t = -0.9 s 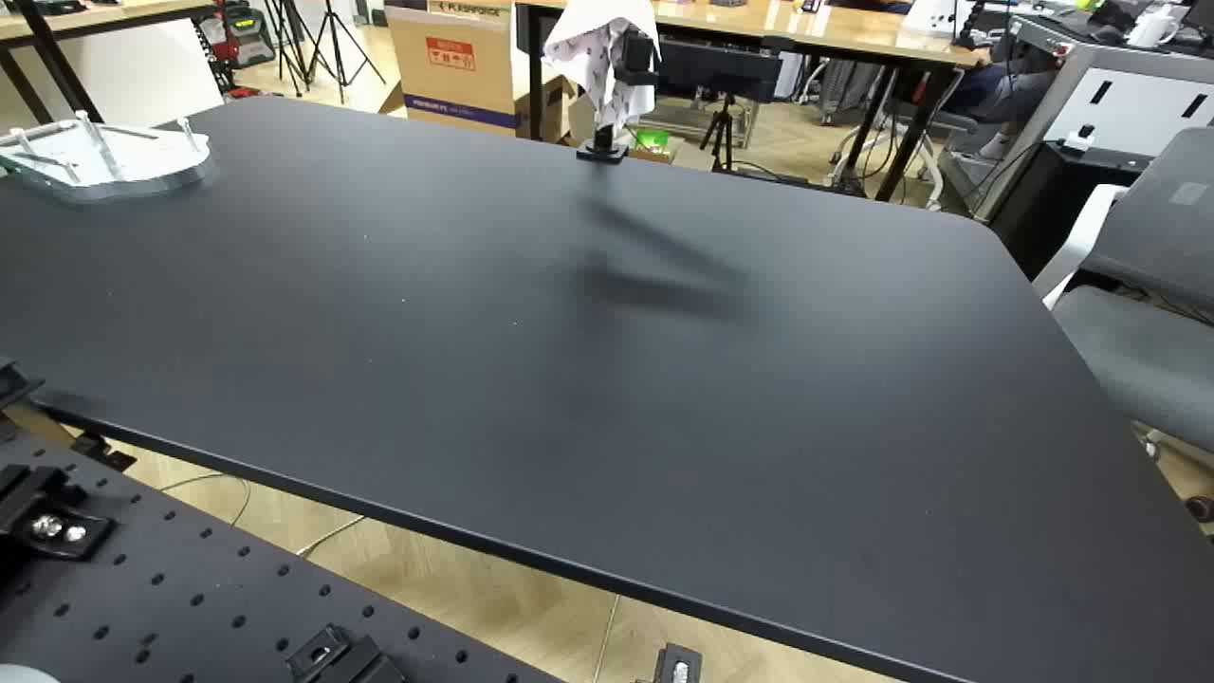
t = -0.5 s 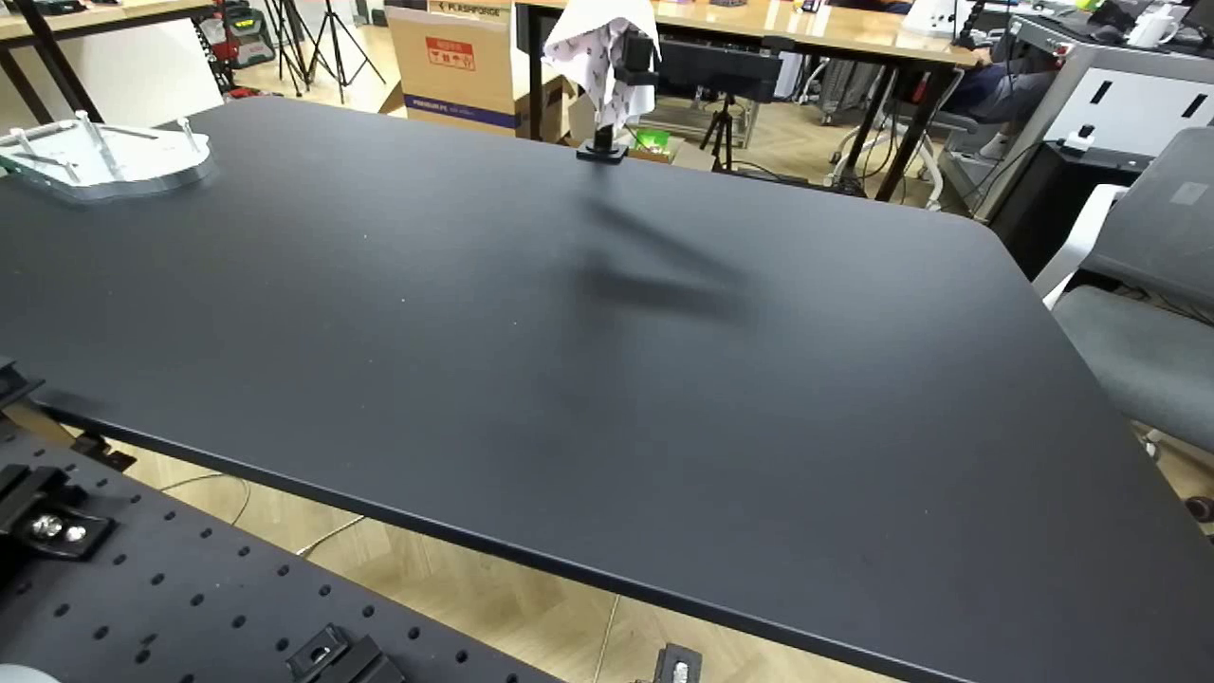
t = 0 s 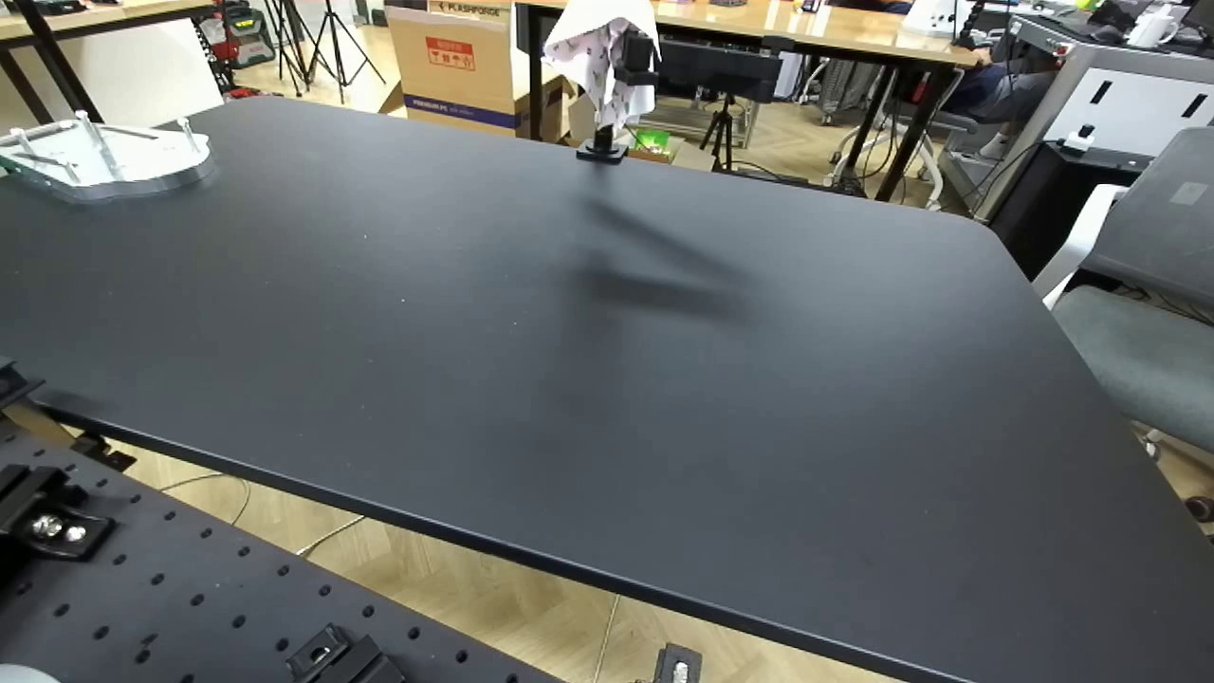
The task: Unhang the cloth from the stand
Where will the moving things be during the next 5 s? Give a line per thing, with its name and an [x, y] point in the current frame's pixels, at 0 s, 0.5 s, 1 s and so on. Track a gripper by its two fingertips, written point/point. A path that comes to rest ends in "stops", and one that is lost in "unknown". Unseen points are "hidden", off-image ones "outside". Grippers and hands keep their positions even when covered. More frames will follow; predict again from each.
white patterned cloth: [599, 55] [599, 55] [599, 55] [599, 55] [599, 55] [600, 54] [602, 49] [606, 48] [585, 49] [494, 55] [457, 125]

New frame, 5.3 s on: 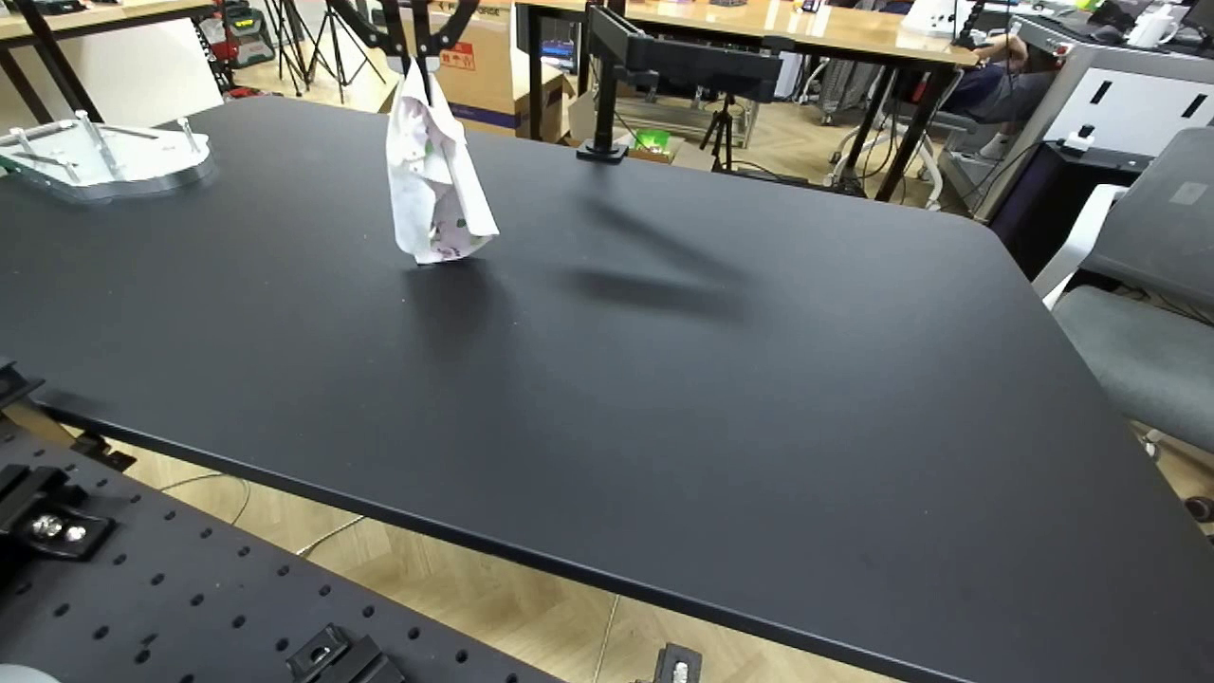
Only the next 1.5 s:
white patterned cloth: [434, 175] [463, 207] [478, 235] [486, 261]
black two-finger gripper: [417, 106]/[429, 104] [453, 167]/[466, 165] [432, 169]/[474, 168] [383, 140]/[469, 141]

